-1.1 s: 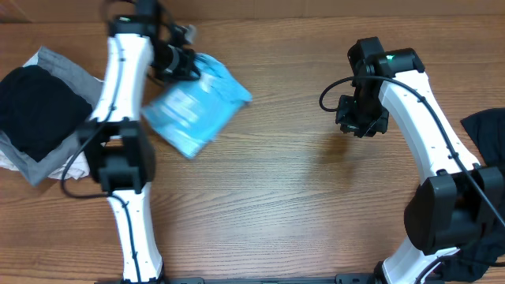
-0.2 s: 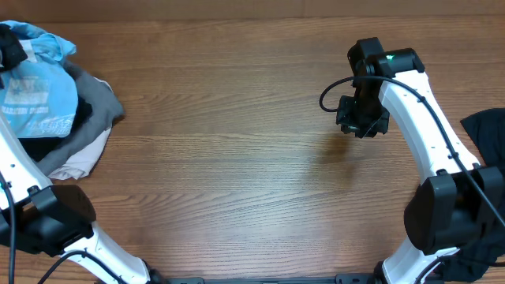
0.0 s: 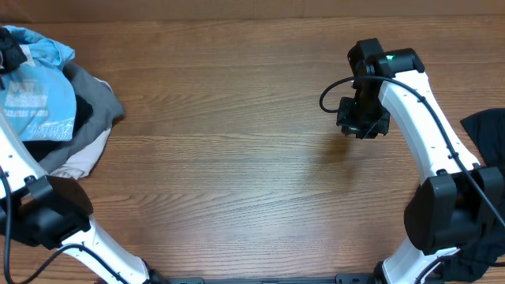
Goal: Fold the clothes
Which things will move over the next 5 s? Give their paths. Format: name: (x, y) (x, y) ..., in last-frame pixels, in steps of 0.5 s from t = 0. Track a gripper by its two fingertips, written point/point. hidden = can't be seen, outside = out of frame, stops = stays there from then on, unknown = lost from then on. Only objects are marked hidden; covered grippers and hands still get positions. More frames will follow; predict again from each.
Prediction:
folded light blue printed T-shirt: (30, 86) (27, 94) (23, 101) stops
robot's left gripper: (6, 60)/(9, 59) outside/(4, 58) (1, 65)/(42, 45) (144, 96)/(184, 96) (120, 123)/(167, 120) (88, 164)/(143, 157) (95, 190)/(148, 183) (95, 190)/(148, 184) (95, 190)/(148, 184) (95, 190)/(148, 184) (101, 186)/(152, 180)
robot's right gripper: (347, 134)/(357, 136) (347, 134)/(357, 136) (326, 117)/(363, 126) (323, 89)/(360, 98) (372, 123)/(417, 131) (383, 184)/(429, 195) (385, 185)/(431, 196) (385, 163)/(429, 169) (368, 158)/(410, 160) stops

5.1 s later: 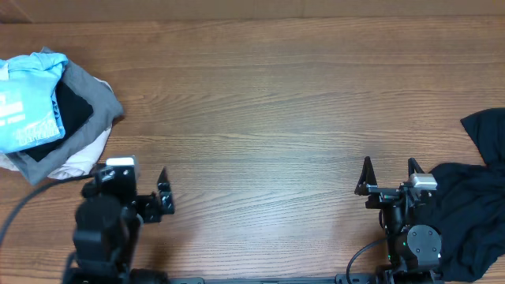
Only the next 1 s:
robot's left gripper: (117, 170)/(166, 168) (131, 160)/(176, 160) (138, 167)/(180, 167)

